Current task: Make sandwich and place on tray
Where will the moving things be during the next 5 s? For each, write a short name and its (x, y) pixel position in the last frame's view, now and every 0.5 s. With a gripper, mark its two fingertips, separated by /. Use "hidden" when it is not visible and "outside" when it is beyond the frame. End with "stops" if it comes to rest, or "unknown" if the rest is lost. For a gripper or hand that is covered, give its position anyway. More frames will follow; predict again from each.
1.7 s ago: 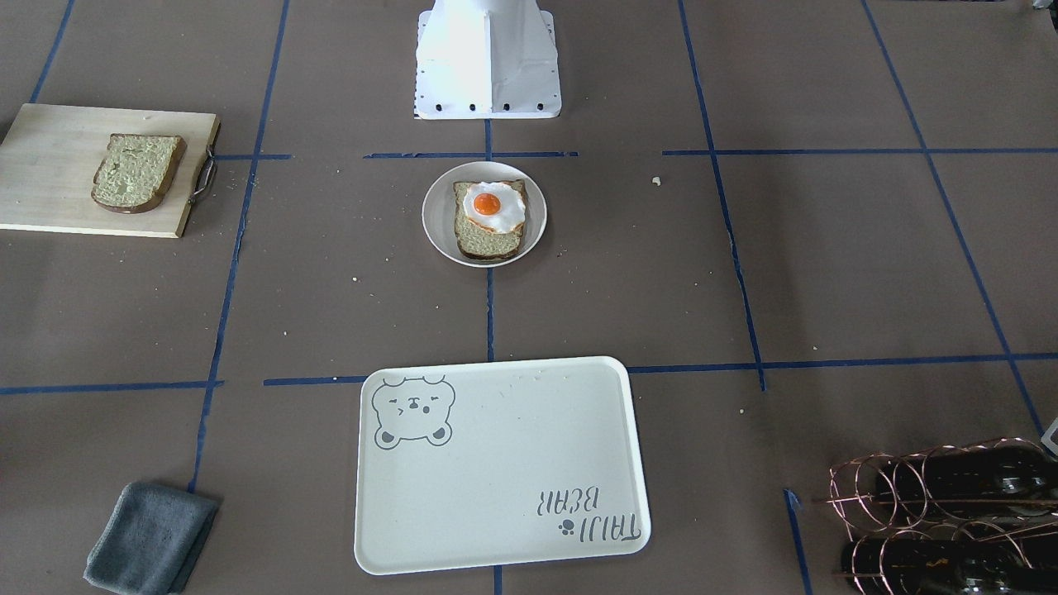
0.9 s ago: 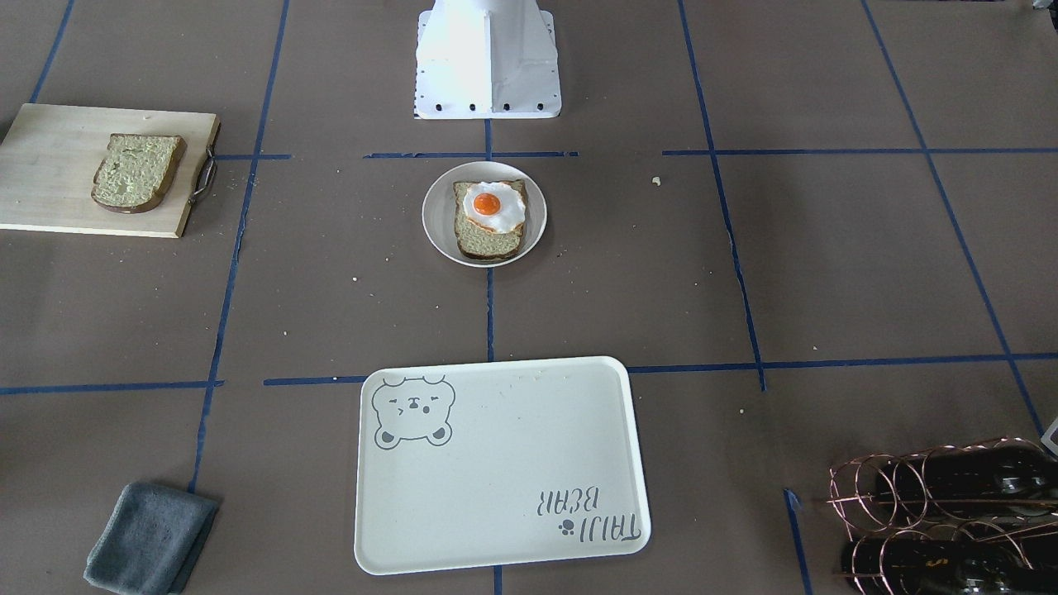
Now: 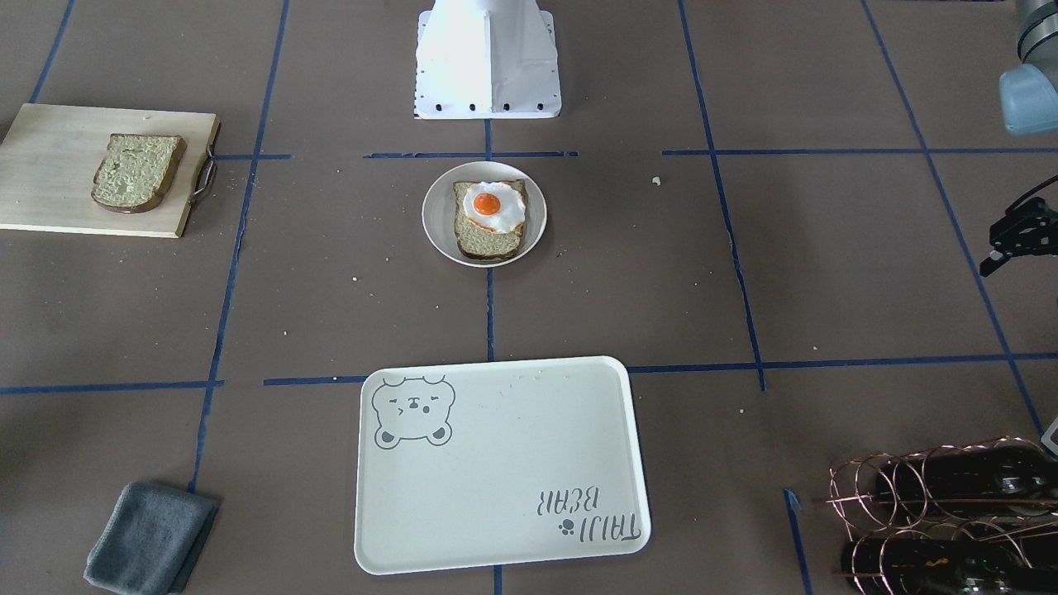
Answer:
robot's left gripper: (1049, 303)/(979, 272) (941, 312)/(878, 281) (834, 288)/(776, 268) (781, 278)/(725, 260) (771, 275)/(715, 257) stops
robot's right gripper: outside (15, 225)/outside (75, 205)/(16, 211) (115, 172)/(61, 176) (120, 158)/(68, 160) (125, 165)/(76, 167) (127, 169)/(94, 170) (126, 168)/(97, 170) (125, 163)/(95, 165) stops

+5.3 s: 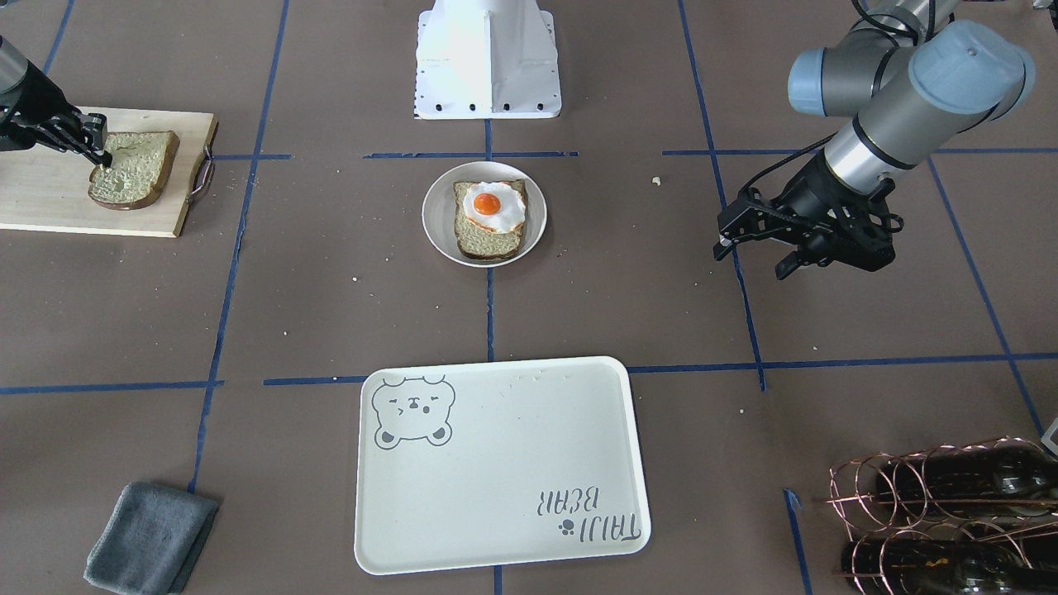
plain bread slice: (132, 169) (147, 168) (161, 167) (191, 171) (312, 196) (420, 218) (446, 214) (472, 211) (491, 208) stops
robot's left gripper: (771, 274)/(715, 256) (773, 277)/(717, 259) (773, 277)/(717, 259) (773, 277)/(717, 260) (773, 278)/(717, 260) (774, 279)/(718, 262) (776, 278)/(720, 262) (776, 278)/(720, 261) (770, 280)/(714, 264) (691, 266)/(636, 254) (605, 232)/(556, 226)
robot's right gripper: (110, 164)/(103, 164) (116, 164)/(112, 164) (136, 157)/(132, 157) (148, 152)/(145, 153) (241, 187)/(238, 188) (399, 204)/(395, 205) (466, 187)/(462, 188) (467, 196)/(463, 197) (472, 202)/(437, 210) (428, 220)/(372, 223) (331, 249)/(264, 254)

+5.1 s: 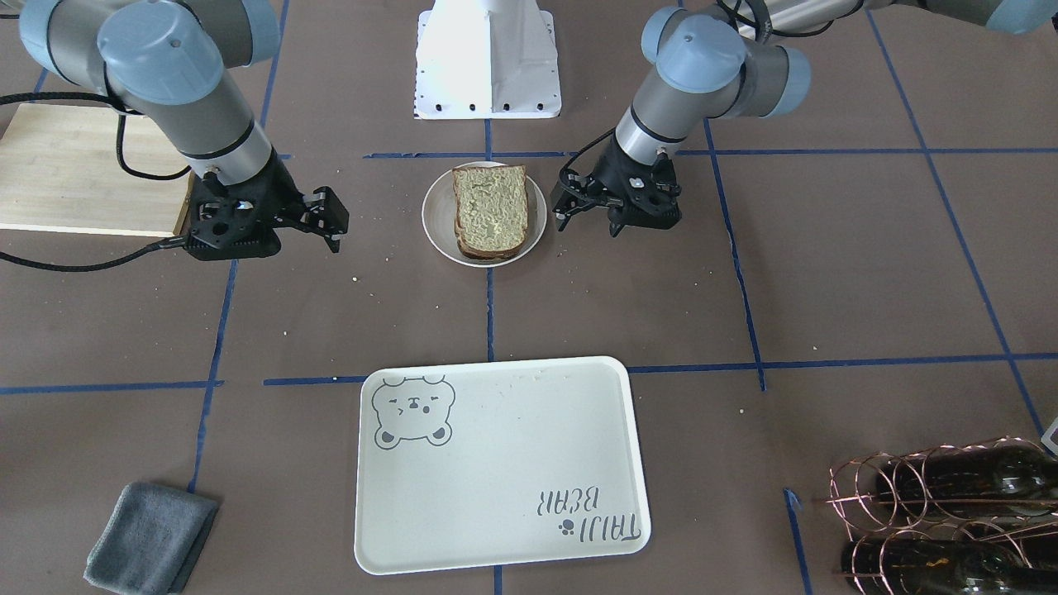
plain bread slice: (491, 208) (491, 208) (491, 208) (490, 209) (486, 216) (481, 222) (479, 256) (485, 360) (498, 430) (507, 462) (504, 474)
round white plate: (484, 213) (484, 213) (484, 213) (484, 214) (480, 220) (476, 227) (474, 261) (479, 363) (492, 433) (503, 463) (503, 468)
bread slice with fried egg: (489, 218) (489, 218) (489, 218) (489, 219) (485, 225) (481, 232) (479, 265) (484, 365) (497, 432) (506, 461) (503, 468)
robot's left gripper: (590, 224)/(544, 219) (559, 209)/(533, 207) (551, 210)/(531, 208) (542, 211)/(526, 209) (532, 205)/(530, 205) (527, 206)/(525, 206) (541, 255)/(539, 255) (533, 337)/(531, 338) (543, 395)/(541, 397) (548, 402)/(545, 405) (594, 359)/(556, 377)
robot's right gripper: (302, 252)/(233, 259) (224, 258)/(151, 268) (188, 256)/(115, 267) (161, 255)/(87, 266) (137, 256)/(61, 268) (98, 257)/(20, 270) outside outside outside stops

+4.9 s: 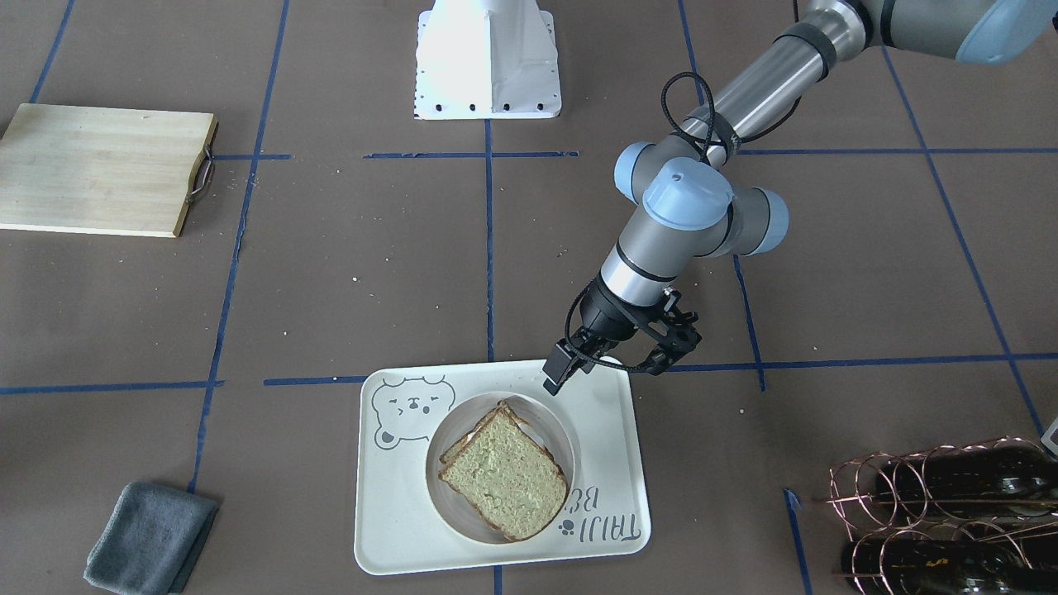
robot's left gripper: (577, 373)/(550, 389) (649, 326)/(598, 333) (777, 305)/(709, 297) (889, 305)/(813, 288) (931, 311)/(855, 297) outside/(997, 259) outside outside stops

